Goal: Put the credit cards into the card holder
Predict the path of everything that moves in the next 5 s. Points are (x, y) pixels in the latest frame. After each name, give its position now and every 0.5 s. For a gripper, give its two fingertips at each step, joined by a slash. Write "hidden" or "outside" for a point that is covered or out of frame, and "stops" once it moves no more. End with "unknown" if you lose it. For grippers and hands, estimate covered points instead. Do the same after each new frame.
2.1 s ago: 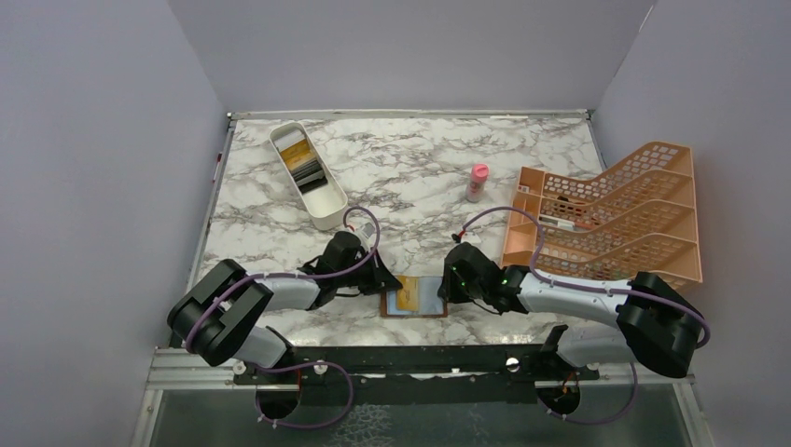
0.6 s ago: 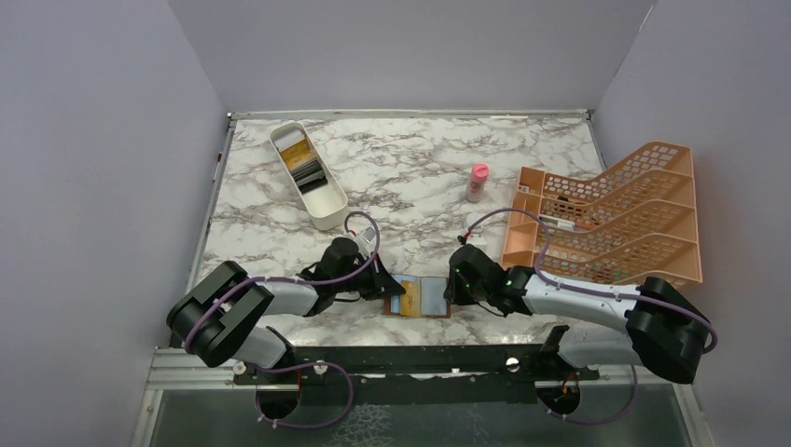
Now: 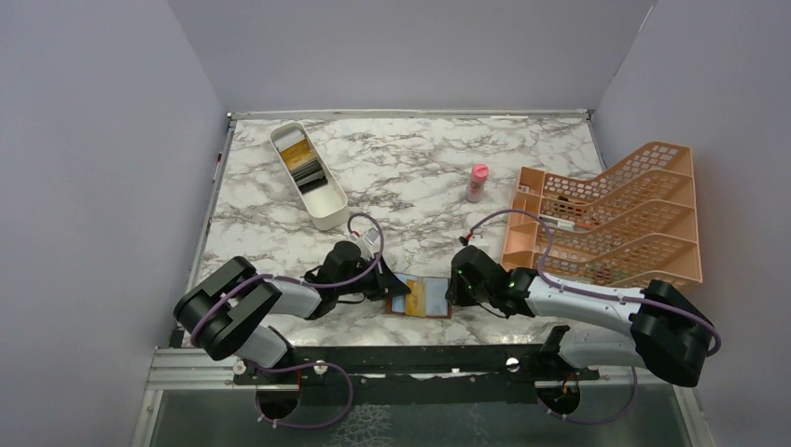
gold credit card: (414, 298) (414, 297) (415, 295) (417, 296) (419, 298) (420, 298) (420, 299) (421, 298) (425, 295) (429, 296) (432, 296)
robot's left gripper: (410, 289)/(410, 289) (410, 288)/(410, 288) (409, 286)/(409, 286) (412, 285)/(412, 285) (413, 291)/(413, 291) (409, 291)/(409, 291) (414, 291)/(414, 291) (414, 289)/(414, 289) (419, 287)/(419, 287) (427, 288)/(427, 288) (422, 289)/(429, 287)

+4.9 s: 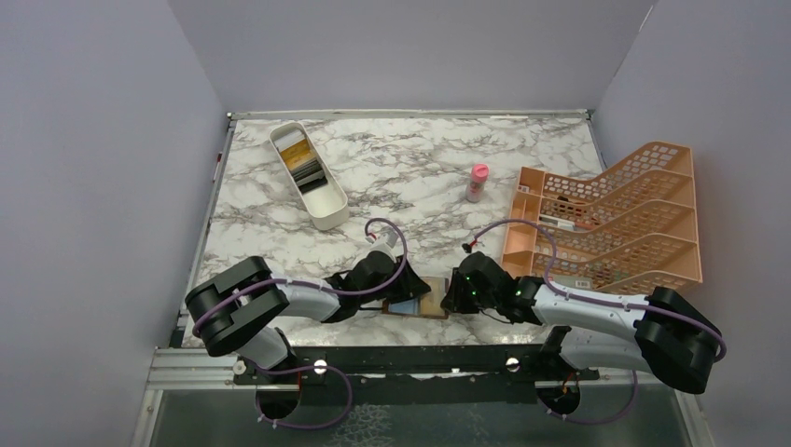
robot's left gripper: (422, 289)/(429, 287) (427, 288)/(436, 287) (423, 283)/(432, 281) (387, 208)/(401, 207) (380, 261)/(388, 260) (384, 281)/(389, 280) (385, 280)/(390, 279) (384, 283)/(389, 282) (382, 286)/(386, 285) (382, 285)/(386, 284) (388, 284)/(389, 284)
robot's right gripper: (443, 304)/(448, 304) (444, 303)/(449, 303) (450, 302)/(457, 301) (440, 289)/(449, 288) (408, 297)/(424, 295) (395, 304)/(412, 300) (406, 299)/(407, 299) (402, 299)/(414, 296) (392, 306)/(410, 301) (401, 303)/(404, 302) (403, 303)/(408, 302)

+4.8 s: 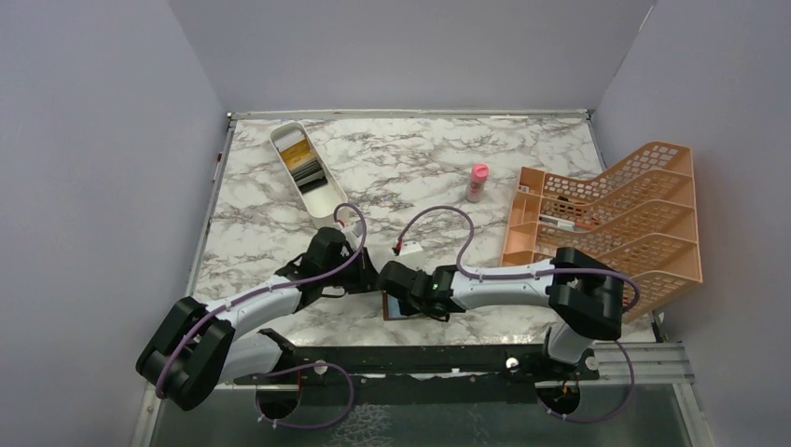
robot's left gripper: (387, 285)/(388, 285) (389, 284)/(390, 284) (393, 287)/(393, 287) (405, 285)/(405, 285) (414, 289)/(414, 289) (427, 289)/(428, 289) (412, 241)/(415, 241) (340, 167)/(351, 171) (292, 140)/(301, 146) (290, 140)/(301, 150) (287, 137)/(296, 145)
robot's right gripper: (402, 303)/(406, 302) (405, 303)/(408, 302) (405, 301)/(407, 301) (406, 302)/(410, 301) (411, 300)/(423, 298) (425, 298)/(431, 297) (436, 309)/(440, 309) (436, 302)/(446, 301) (428, 290)/(439, 288) (423, 285)/(434, 283) (423, 285)/(434, 283)

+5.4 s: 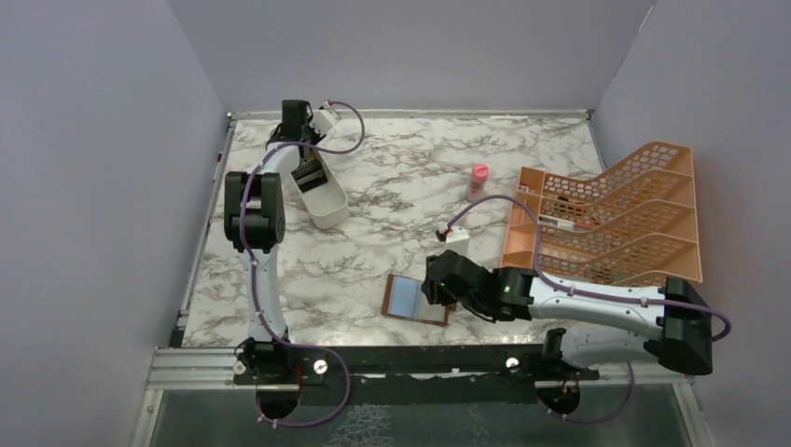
gold credit card: (300, 158) hidden hidden hidden hidden (391, 244) (401, 277) (403, 289) (405, 293) stops
robot's left gripper: (289, 136)/(297, 145) (292, 139)/(294, 141) (294, 139)/(294, 139) (297, 119)/(297, 119) (339, 139)/(339, 139) (392, 245)/(392, 245) (401, 270)/(401, 270) (399, 283)/(399, 283) stops
robot's right gripper: (423, 286)/(434, 284) (425, 283)/(435, 281) (425, 282)/(435, 280) (426, 286)/(436, 284) (430, 298)/(438, 297) (437, 304)/(445, 304) stops

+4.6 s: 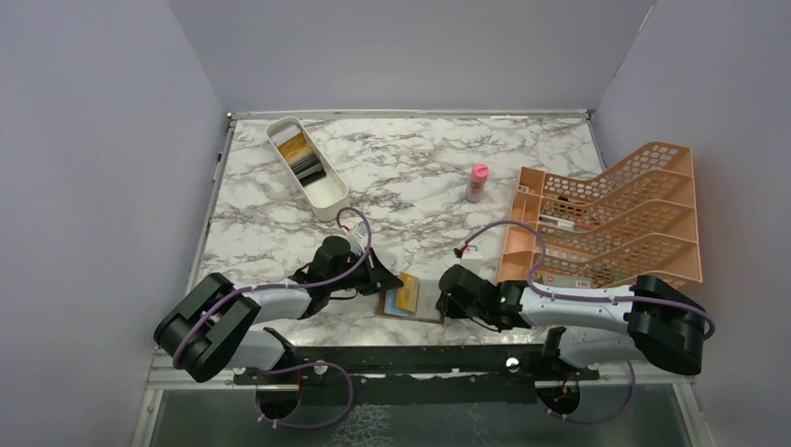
gold credit card: (407, 291) (409, 293) (410, 295) (410, 298) (412, 298) (420, 298) (422, 299) (423, 298) (429, 299) (433, 298) (439, 298)
robot's left gripper: (403, 282)/(403, 282) (402, 286)/(402, 286) (405, 286)/(405, 286) (405, 289)/(405, 289) (407, 289)/(407, 289) (416, 289)/(416, 289) (417, 290)/(420, 289) (418, 289)/(422, 287) (425, 294)/(430, 293) (430, 291)/(436, 291) (431, 293)/(438, 293)
robot's right gripper: (438, 305)/(444, 305) (438, 305)/(444, 305) (437, 304)/(444, 304) (439, 306)/(449, 306) (440, 306)/(448, 306) (439, 305)/(448, 305) (445, 299)/(452, 299) (451, 303)/(458, 303) (449, 303)/(455, 303) (449, 301)/(455, 301) (454, 296)/(461, 296)

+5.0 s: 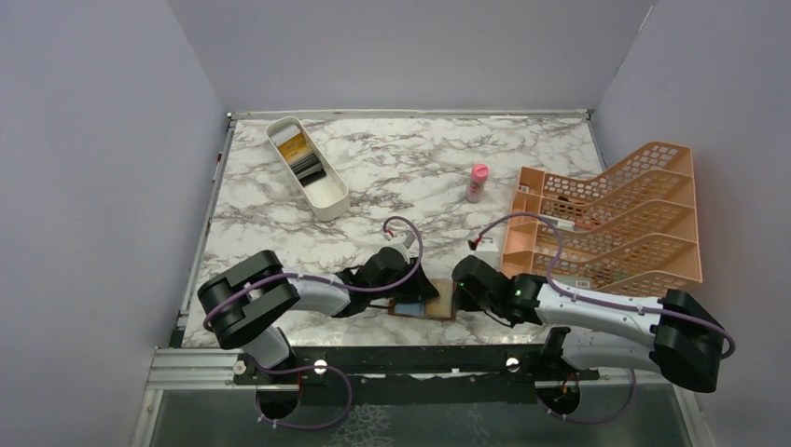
brown card holder with clear sleeves: (423, 298) (423, 297) (424, 296) (428, 295) (431, 295) (439, 298) (439, 296) (429, 284) stops
gold credit card: (439, 298) (439, 300) (439, 303) (440, 303) (441, 303) (448, 306) (451, 304) (435, 287) (430, 282) (433, 283) (438, 286)
robot's left gripper: (431, 293)/(438, 293) (426, 280)/(434, 280) (398, 273)/(406, 272) (411, 285)/(414, 285) (417, 285)/(417, 285) (428, 291)/(428, 291) (427, 290)/(427, 290) (416, 275)/(416, 275) stops
robot's right gripper: (454, 296)/(461, 296) (441, 296)/(447, 296) (433, 298)/(438, 298) (435, 298)/(440, 298) (435, 297)/(440, 297) (436, 297)/(441, 297) (439, 297)/(448, 297) (445, 301)/(451, 301) (435, 296)/(441, 296) stops

